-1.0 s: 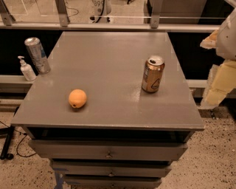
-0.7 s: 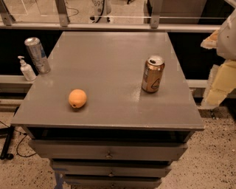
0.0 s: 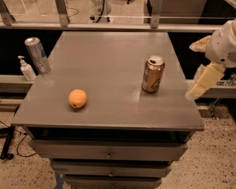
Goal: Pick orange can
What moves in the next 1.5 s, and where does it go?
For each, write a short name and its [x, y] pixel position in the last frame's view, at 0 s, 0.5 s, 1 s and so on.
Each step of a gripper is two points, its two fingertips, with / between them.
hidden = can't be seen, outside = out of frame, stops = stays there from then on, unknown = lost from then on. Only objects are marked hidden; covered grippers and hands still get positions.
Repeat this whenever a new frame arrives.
orange can: [153, 74] [152, 74] [147, 75] [141, 73]
robot gripper: [187, 97]/[190, 47] [163, 95]/[170, 57] [141, 93]/[148, 66] [134, 80]/[142, 62]

